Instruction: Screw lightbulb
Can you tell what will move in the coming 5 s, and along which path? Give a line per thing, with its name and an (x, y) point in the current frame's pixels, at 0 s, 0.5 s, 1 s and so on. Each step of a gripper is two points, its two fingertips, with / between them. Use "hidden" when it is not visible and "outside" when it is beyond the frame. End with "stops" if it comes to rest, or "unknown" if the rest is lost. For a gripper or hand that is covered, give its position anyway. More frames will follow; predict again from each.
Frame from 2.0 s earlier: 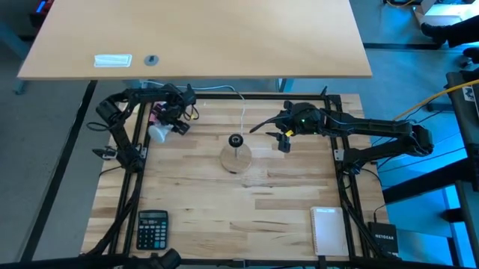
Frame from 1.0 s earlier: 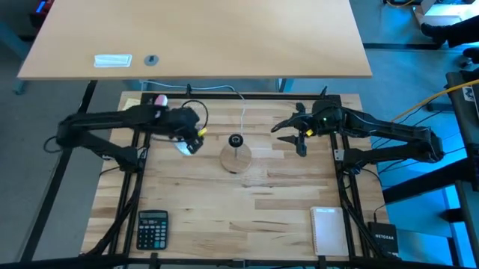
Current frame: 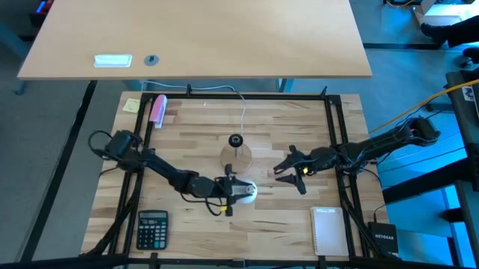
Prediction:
white light bulb: (245, 191) (244, 190) (244, 190) (245, 190) (246, 191) (245, 191) (246, 192) (244, 184) (242, 150) (245, 139) (253, 142)
robot's left gripper: (252, 186)/(253, 192) (252, 185)/(252, 193) (249, 182)/(250, 191) (243, 178)/(245, 191) (246, 177)/(248, 190) (248, 180)/(249, 191) (248, 183)/(248, 187) (242, 175)/(242, 180) (223, 142)/(224, 148) (231, 137)/(232, 142) (237, 149)/(238, 154)
robot's right gripper: (275, 179)/(274, 169) (268, 182)/(267, 173) (267, 185)/(266, 175) (267, 185)/(266, 175) (267, 186)/(266, 176) (268, 186)/(266, 176) (268, 186)/(266, 176) (274, 180)/(273, 170) (267, 167)/(268, 156) (250, 158)/(249, 144) (255, 149)/(255, 137)

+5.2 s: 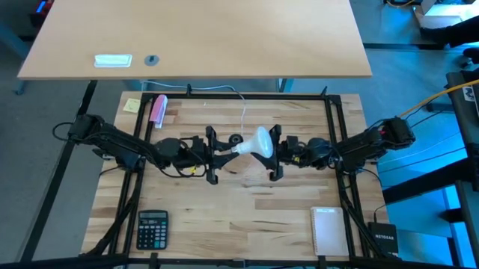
white light bulb: (256, 143) (254, 140) (255, 139) (258, 141) (257, 140) (256, 129) (255, 126) (255, 122) (257, 124) (257, 133) (250, 138)
lamp socket on round wooden base: (236, 155) (236, 155) (236, 155) (236, 155) (236, 155) (236, 155) (236, 155) (236, 155) (238, 165) (240, 181) (241, 180)
robot's left gripper: (239, 150)/(239, 156) (241, 151)/(242, 156) (241, 145)/(241, 150) (245, 149)/(245, 154) (240, 141)/(243, 153) (225, 149)/(228, 160) (234, 151)/(237, 159) (238, 149)/(240, 156) (243, 164)/(243, 165) (246, 179)/(246, 180) (245, 179)/(245, 180)
robot's right gripper: (250, 150)/(251, 138) (247, 151)/(248, 135) (245, 152)/(246, 134) (246, 152)/(245, 139) (241, 151)/(240, 141) (248, 136)/(248, 127) (250, 121)/(251, 112) (250, 121)/(250, 112) (252, 135)/(249, 126) (252, 156)/(246, 148) (243, 153)/(237, 146)

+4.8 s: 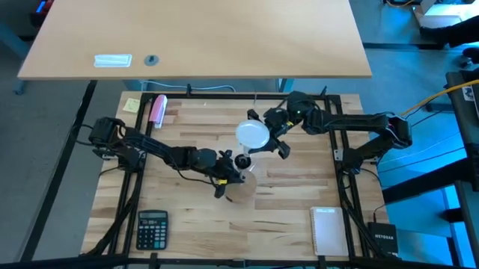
white light bulb: (251, 137) (247, 140) (243, 141) (241, 136) (239, 127) (239, 121) (237, 124) (236, 130) (235, 133) (237, 130) (237, 129)
lamp socket on round wooden base: (240, 181) (241, 180) (242, 177) (241, 168) (237, 154) (235, 148) (236, 148) (237, 150) stops
robot's left gripper: (245, 180)/(244, 181) (245, 179)/(245, 180) (246, 176)/(246, 177) (246, 165)/(246, 166) (241, 152)/(242, 152) (237, 142)/(237, 142) (237, 143)/(240, 147) (237, 147)/(239, 152) (229, 157)/(232, 164) (234, 143)/(237, 150) (243, 146)/(245, 153)
robot's right gripper: (248, 151)/(242, 144) (242, 155)/(236, 149) (242, 156)/(236, 149) (237, 151)/(233, 144) (232, 137)/(231, 129) (230, 127)/(232, 119) (231, 141)/(231, 133) stops

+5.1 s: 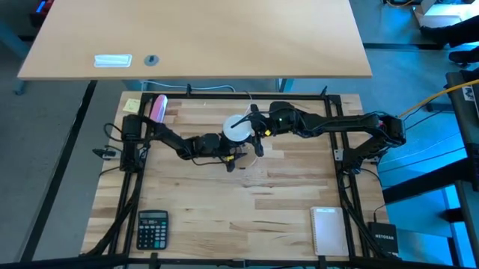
white light bulb: (237, 129) (237, 129) (242, 134) (242, 129) (240, 119) (238, 123) (236, 130) (238, 130) (240, 129) (243, 135) (247, 144)
lamp socket on round wooden base: (240, 149) (240, 149) (237, 162) (236, 159) (234, 146) (234, 148) (234, 150) (234, 150) (234, 150) (237, 156) (241, 166)
robot's left gripper: (245, 147)/(247, 154) (245, 150)/(245, 151) (242, 161)/(242, 162) (243, 155)/(243, 156) (237, 142)/(238, 143) (236, 144)/(237, 145) (236, 144)/(237, 144) (236, 144)/(237, 144) (237, 144)/(237, 145) (241, 149)/(241, 150) (246, 165)/(246, 166)
robot's right gripper: (234, 140)/(233, 132) (234, 140)/(233, 132) (237, 148)/(233, 140) (234, 141)/(232, 133) (231, 124)/(234, 117) (229, 135)/(230, 126) (229, 140)/(230, 128) (232, 140)/(232, 128) (235, 141)/(236, 124) (243, 147)/(241, 130) (252, 157)/(246, 139)

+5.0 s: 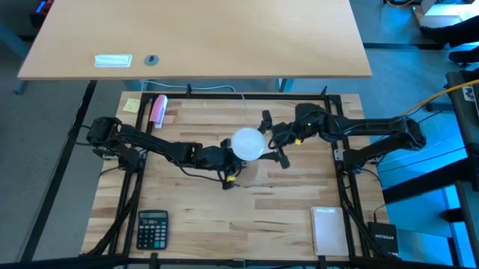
white light bulb: (247, 145) (245, 149) (247, 149) (245, 140) (243, 130) (242, 124) (241, 127) (242, 136) (241, 147) stops
lamp socket on round wooden base: (242, 167) (243, 173) (243, 173) (242, 165) (240, 156) (239, 151) (239, 153) (240, 161) (246, 176) (245, 180) (244, 180)
robot's left gripper: (246, 166)/(246, 167) (248, 173)/(248, 174) (248, 173)/(248, 174) (247, 171)/(247, 172) (244, 155)/(245, 156) (242, 149)/(242, 150) (242, 149)/(242, 150) (243, 156)/(244, 157) (250, 179)/(250, 181) (249, 182)/(249, 183) (249, 183)/(248, 184)
robot's right gripper: (252, 157)/(245, 140) (249, 163)/(240, 145) (248, 165)/(240, 150) (243, 157)/(239, 149) (238, 138)/(238, 130) (235, 134)/(237, 127) (235, 142)/(237, 130) (250, 146)/(250, 127) (258, 160)/(249, 143) (248, 162)/(235, 149) (247, 164)/(234, 152)

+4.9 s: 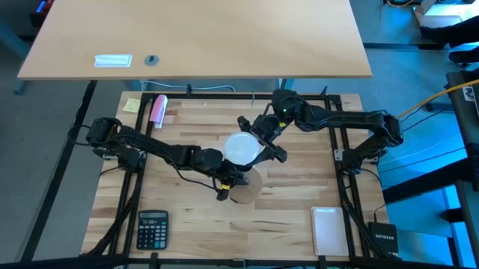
white light bulb: (241, 149) (240, 149) (234, 140) (234, 130) (231, 133) (235, 141) (239, 149) (240, 151) (243, 152) (241, 146) (237, 138)
lamp socket on round wooden base: (244, 180) (244, 181) (241, 169) (237, 155) (236, 158) (238, 168) (241, 179) (242, 182) (242, 182) (240, 173) (237, 162)
robot's left gripper: (249, 183)/(248, 184) (249, 182)/(248, 184) (246, 166)/(246, 167) (242, 152)/(243, 153) (242, 153)/(243, 154) (244, 160)/(244, 161) (246, 182)/(246, 183) (246, 183)/(246, 184) (246, 184)/(246, 185) (246, 171)/(246, 172) (241, 153)/(242, 154)
robot's right gripper: (248, 164)/(234, 151) (243, 161)/(237, 155) (234, 150)/(231, 142) (230, 140)/(231, 132) (229, 150)/(230, 135) (249, 151)/(248, 134) (251, 159)/(243, 144) (246, 168)/(234, 155) (245, 168)/(234, 158) (235, 158)/(231, 150) (228, 142)/(229, 133)

